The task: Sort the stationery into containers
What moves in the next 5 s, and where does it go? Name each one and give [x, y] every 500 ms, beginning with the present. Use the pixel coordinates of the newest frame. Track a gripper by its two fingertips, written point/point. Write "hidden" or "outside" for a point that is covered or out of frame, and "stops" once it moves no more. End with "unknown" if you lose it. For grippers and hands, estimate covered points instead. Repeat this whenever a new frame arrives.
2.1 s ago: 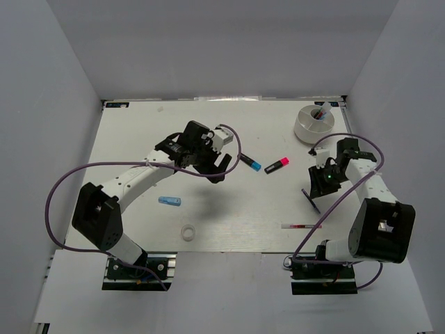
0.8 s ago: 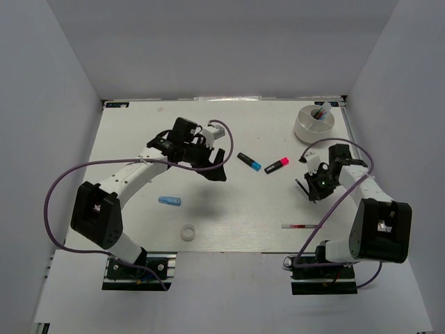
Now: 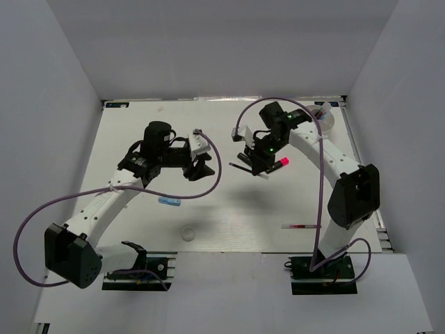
dark blue pen: [249, 170] [239, 181] [237, 186] [237, 184] [228, 177] [212, 149] [225, 154] [230, 155] [244, 143] [272, 119] [319, 98]
robot's left gripper: [212, 159]/[215, 172] [216, 167]/[215, 182] [224, 174]/[221, 186] [225, 181]/[224, 183] [222, 179]/[222, 181] [202, 154]/[203, 155] [218, 166]/[219, 166] [222, 165]/[222, 166] [222, 165]/[222, 165] [202, 159]/[213, 160] [179, 149]/[197, 151]
robot's right gripper: [253, 173]/[253, 173] [242, 184]/[242, 184] [239, 187]/[239, 187] [239, 188]/[240, 187] [251, 150]/[255, 144] [276, 124]/[281, 121] [264, 127]/[266, 124] [244, 138]/[243, 134] [239, 141]/[239, 140] [250, 135]/[251, 135] [321, 93]/[323, 92]

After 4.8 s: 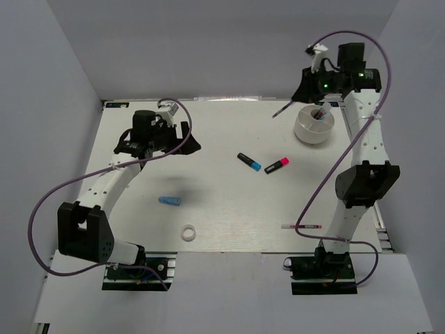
dark blue pen: [289, 105] [322, 102] [322, 108] [321, 112] [321, 113] [321, 113] [321, 113] [321, 113] [321, 113] hidden [321, 113]
red pen: [302, 226] [302, 226] [302, 226] [302, 226] [302, 226] [302, 226] [300, 226] [270, 221] [249, 191] [247, 164] [243, 172]
robot's left gripper: [183, 146]/[200, 146] [178, 156]/[196, 159] [179, 156]/[197, 159] [210, 177]/[220, 190] [275, 220]/[277, 231] [287, 223]/[288, 235] [289, 221]/[290, 226] [259, 220]/[260, 222] [238, 197]/[240, 199] [235, 173]/[236, 174] [235, 178]/[236, 178]
robot's right gripper: [292, 99]/[293, 98] [329, 94]/[331, 93] [327, 103]/[329, 102] [318, 103]/[327, 101] [326, 90]/[335, 89] [325, 97]/[333, 96] [328, 96]/[336, 96] [331, 96]/[337, 96] [315, 115]/[322, 111] [283, 144]/[285, 133] [257, 169]/[255, 157]

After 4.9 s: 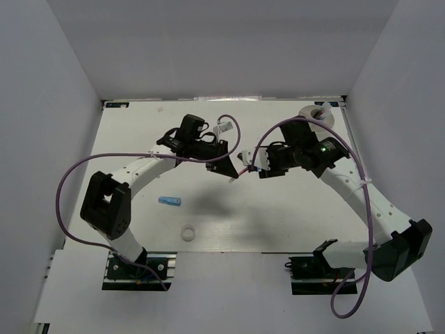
red pen: [243, 171] [241, 173] hidden hidden [224, 122] [221, 125] [216, 130] [216, 131] [220, 129] [227, 128] [234, 138]
robot's left gripper: [237, 176]/[238, 176] [234, 178]/[235, 178] [234, 177]/[235, 177] [219, 161]/[225, 155] [186, 148]/[190, 143] [193, 147]/[196, 146] [208, 144]/[211, 142] [220, 147]/[222, 147] [223, 143]/[223, 143] [227, 148]/[228, 149] [232, 154]/[232, 154]
robot's right gripper: [263, 170]/[261, 158] [252, 171]/[249, 160] [242, 176]/[240, 170] [240, 174]/[239, 172] [227, 148]/[228, 147] [213, 125]/[214, 126] [211, 129]/[212, 129] [211, 130]/[212, 131] [218, 124]/[222, 128] [253, 110]/[259, 111] [247, 122]/[250, 122]

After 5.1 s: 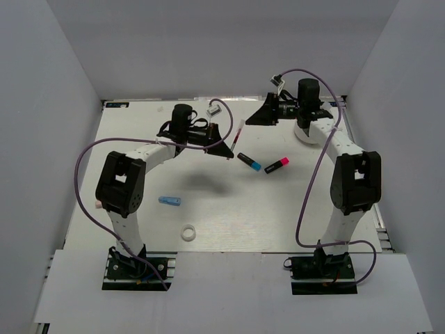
red pen: [236, 140] [239, 142] [275, 119] [321, 91] [327, 100] hidden hidden [321, 111] stops
robot's left gripper: [234, 156]/[234, 156] [238, 159]/[238, 159] [224, 155]/[232, 156] [212, 146]/[224, 149] [210, 147]/[223, 151] [213, 146]/[224, 152] [216, 150]/[225, 157] [210, 153]/[220, 161] [208, 153]/[219, 161] stops
robot's right gripper: [245, 122]/[248, 122] [240, 123]/[240, 123] [270, 110]/[271, 110] [337, 67]/[339, 67] [333, 83]/[335, 83] [323, 90]/[336, 90] [310, 109]/[317, 105] [264, 158]/[271, 153] [255, 161]/[262, 154] [254, 164]/[260, 156] [254, 169]/[258, 164]

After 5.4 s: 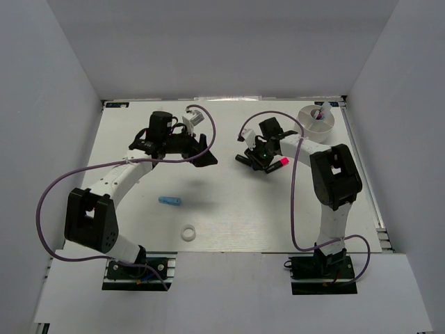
black highlighter with blue cap: [247, 162] [247, 160] [248, 155] [241, 158] [233, 162] [230, 162] [222, 156] [214, 145] [214, 142] stops
robot's left gripper: [206, 152]/[217, 161] [209, 152]/[219, 160] [220, 157]/[223, 156] [221, 158]/[225, 156] [222, 159]/[225, 158] [223, 158]/[224, 158] [209, 151]/[209, 150] [202, 143]/[202, 143] stops
robot's right gripper: [255, 169]/[257, 165] [257, 157]/[259, 153] [263, 159]/[265, 153] [253, 165]/[254, 158] [246, 167]/[247, 161] [243, 167]/[244, 161] [244, 159]/[252, 140] [248, 128]/[253, 128] [234, 142]/[237, 146] [228, 138]/[230, 142] [225, 138]/[225, 139]

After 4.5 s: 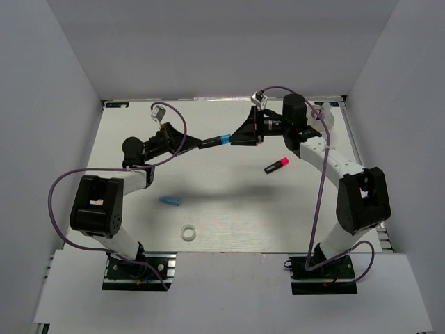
black highlighter with blue cap: [214, 142] [215, 141] [229, 133] [299, 76] [311, 92] [325, 91] [347, 101] [343, 113] [337, 115] [332, 115] [329, 118]
robot's left gripper: [202, 141]/[202, 141] [203, 141]/[203, 141] [203, 145]/[203, 139] [200, 138]/[206, 134] [199, 145]/[206, 141] [199, 147]/[205, 143] [199, 146]/[205, 142] [199, 146]/[205, 142] [199, 147]/[205, 143] [198, 149]/[205, 145] [206, 146]/[216, 147]
robot's right gripper: [228, 138]/[230, 142] [225, 138]/[225, 139] [240, 134]/[241, 134] [304, 75]/[307, 74] [313, 94]/[315, 92] [325, 93]/[328, 92] [354, 98]/[357, 97] [348, 112]/[351, 112] [343, 112]/[346, 112] [335, 112]/[338, 112] [332, 113]/[342, 112]

